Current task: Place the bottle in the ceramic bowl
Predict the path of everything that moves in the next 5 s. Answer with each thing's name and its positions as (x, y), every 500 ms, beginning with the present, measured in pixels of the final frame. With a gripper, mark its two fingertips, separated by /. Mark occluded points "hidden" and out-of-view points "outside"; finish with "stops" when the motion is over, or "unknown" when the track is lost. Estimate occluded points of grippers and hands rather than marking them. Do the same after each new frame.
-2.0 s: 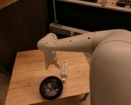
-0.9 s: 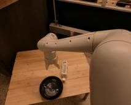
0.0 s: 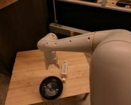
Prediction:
robot's right gripper: (46, 68)/(59, 67) (46, 68)/(59, 67) (46, 68)/(59, 67) (46, 68)/(59, 67) (52, 62)/(64, 59) (61, 58)/(73, 56) (62, 57)/(73, 57) (63, 60)/(73, 59) (61, 63)/(72, 63) (60, 65)/(70, 65) (60, 66)/(70, 66)

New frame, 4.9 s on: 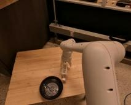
small clear bottle with white label: (64, 71) (64, 71) (64, 71) (64, 71) (64, 71) (64, 71) (63, 71) (62, 70) (58, 76) (56, 80) (56, 82)
robot's right gripper: (60, 65)/(70, 65) (59, 65)/(69, 64) (59, 65)/(69, 64) (59, 65)/(69, 64) (59, 66)/(69, 65) (58, 67)/(68, 67) (58, 68)/(66, 68) (60, 67)/(61, 66) (56, 69)/(58, 68) (51, 78)/(55, 77) (46, 84)/(57, 77)

